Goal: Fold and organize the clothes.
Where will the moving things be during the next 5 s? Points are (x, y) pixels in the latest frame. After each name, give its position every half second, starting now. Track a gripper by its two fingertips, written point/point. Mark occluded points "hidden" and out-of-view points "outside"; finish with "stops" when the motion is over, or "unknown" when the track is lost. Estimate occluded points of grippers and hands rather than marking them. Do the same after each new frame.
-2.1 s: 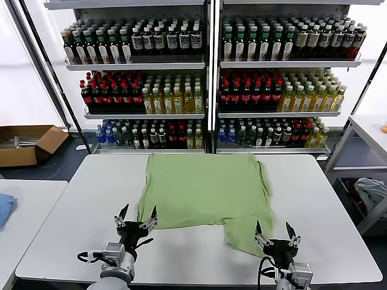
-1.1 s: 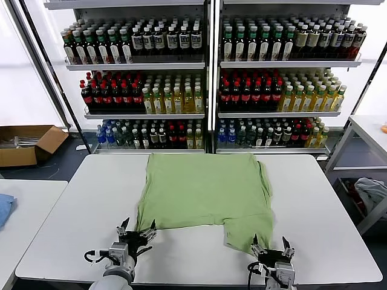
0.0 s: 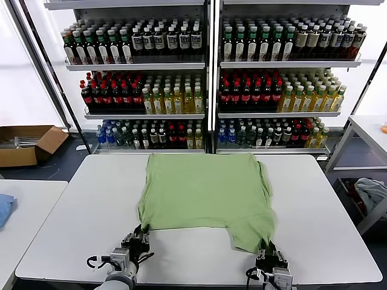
green polo shirt: (208, 195) (208, 190) (208, 185) (207, 180) (206, 177) (206, 176) (206, 176) (206, 176) (206, 176) (206, 178) (206, 182)
robot's left gripper: (143, 227)/(146, 228) (148, 221)/(150, 221) (146, 200)/(147, 200) (147, 185)/(148, 185) (151, 181)/(152, 181) (151, 178)/(160, 177) (141, 181)/(162, 179) (133, 187)/(156, 186) (132, 191)/(154, 191) (138, 194)/(150, 194) (144, 196)/(145, 196)
robot's right gripper: (267, 243)/(264, 242) (265, 227)/(264, 227) (269, 201)/(267, 200) (266, 177)/(264, 177) (262, 169)/(260, 169) (263, 167)/(252, 166) (275, 170)/(254, 165) (285, 188)/(263, 183) (285, 193)/(263, 189) (274, 196)/(264, 195) (269, 199)/(267, 199)

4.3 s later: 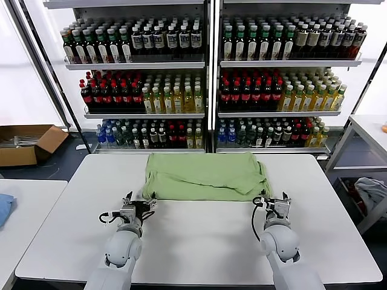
green polo shirt: (206, 176) (206, 180) (206, 184) (206, 188) (207, 215) (207, 222) stops
robot's left gripper: (134, 192)/(152, 192) (143, 195)/(148, 196) (143, 198)/(144, 198) (136, 208)/(138, 208) (128, 244)/(130, 244) (125, 254)/(142, 255) (115, 239)/(143, 240) (116, 228)/(143, 229) (124, 203)/(149, 206) (127, 181)/(148, 183) (129, 178)/(149, 180)
robot's right gripper: (279, 194)/(264, 192) (270, 199)/(267, 198) (271, 199)/(269, 199) (274, 215)/(272, 215) (285, 247)/(279, 246) (295, 248)/(272, 245) (294, 231)/(267, 229) (284, 208)/(259, 207) (270, 176)/(247, 174) (251, 157)/(231, 158) (247, 160)/(228, 161)

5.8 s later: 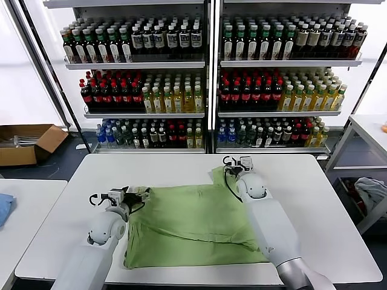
green polo shirt: (207, 222) (207, 222) (206, 222) (206, 221) (206, 223) (205, 231) (205, 237) stops
robot's left gripper: (130, 188)/(149, 189) (140, 193)/(147, 194) (146, 193)/(147, 193) (142, 184)/(143, 184) (140, 185)/(141, 185) (140, 205)/(142, 205) (139, 221)/(141, 221) (139, 223)/(146, 224) (128, 218)/(150, 221) (124, 224)/(149, 224) (125, 234)/(148, 233)
robot's right gripper: (245, 165)/(227, 166) (242, 170)/(230, 171) (239, 170)/(238, 170) (240, 158)/(239, 158) (250, 169)/(248, 169) (260, 197)/(258, 197) (265, 219)/(263, 218) (268, 229)/(265, 229) (280, 222)/(261, 220) (286, 211)/(258, 208) (285, 207)/(257, 205)

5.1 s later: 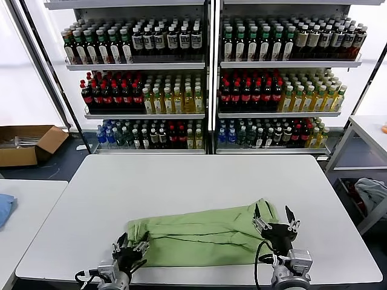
green polo shirt: (205, 237) (167, 232) (129, 226) (108, 222) (115, 222) (120, 223) (123, 224) stops
robot's left gripper: (127, 235)/(146, 234) (134, 234)/(139, 234) (94, 215)/(96, 215) (28, 189)/(30, 189) (96, 197)/(97, 197) (137, 209)/(139, 209) (147, 216)/(157, 218) (162, 210)/(185, 211) (123, 196)/(147, 195) (95, 203)/(120, 202) (90, 214)/(114, 213)
robot's right gripper: (285, 207)/(257, 204) (286, 205)/(257, 202) (285, 203)/(256, 200) (285, 204)/(257, 201) (289, 207)/(261, 203) (288, 211)/(259, 208) (285, 212)/(257, 209) (283, 213)/(256, 210) (280, 211)/(253, 208) stops

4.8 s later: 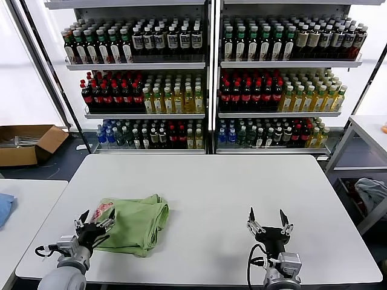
green polo shirt: (125, 225) (125, 225) (126, 225) (126, 224) (119, 221) (111, 216) (112, 212) (152, 211) (172, 213) (179, 217) (181, 219)
robot's left gripper: (90, 211)/(114, 209) (88, 217)/(111, 215) (95, 220)/(110, 219) (105, 221)/(108, 221) (69, 212)/(71, 212) (29, 187)/(32, 187) (142, 203)/(144, 203) (178, 200)/(183, 200) (187, 191)/(206, 194) (150, 190)/(175, 191) (134, 193)/(160, 194)
robot's right gripper: (280, 211)/(252, 208) (279, 212)/(251, 209) (279, 211)/(251, 209) (280, 210)/(252, 208) (278, 209)/(250, 206) (278, 210)/(251, 207) (284, 217)/(256, 214) (280, 221)/(253, 218) (268, 221)/(242, 218) (241, 218)/(218, 214) (223, 220)/(206, 217)

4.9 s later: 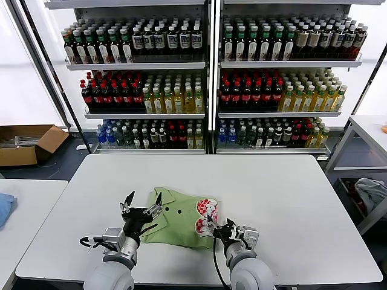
green polo shirt: (181, 219) (181, 219) (194, 217) (228, 211) (235, 210) stops
robot's left gripper: (135, 192)/(161, 193) (131, 196)/(156, 196) (130, 196)/(156, 196) (134, 198)/(160, 198) (134, 200)/(160, 200) (133, 204)/(159, 204) (134, 206)/(160, 206) (135, 206)/(161, 206) (139, 207)/(164, 207) stops
robot's right gripper: (227, 220)/(207, 216) (214, 221)/(207, 220) (227, 213)/(225, 213) (268, 202)/(264, 202) (263, 186)/(245, 189) (241, 198)/(218, 198) (235, 206)/(213, 206) (243, 200)/(220, 199) (261, 213)/(237, 209) (266, 224)/(243, 218) (278, 222)/(254, 216)

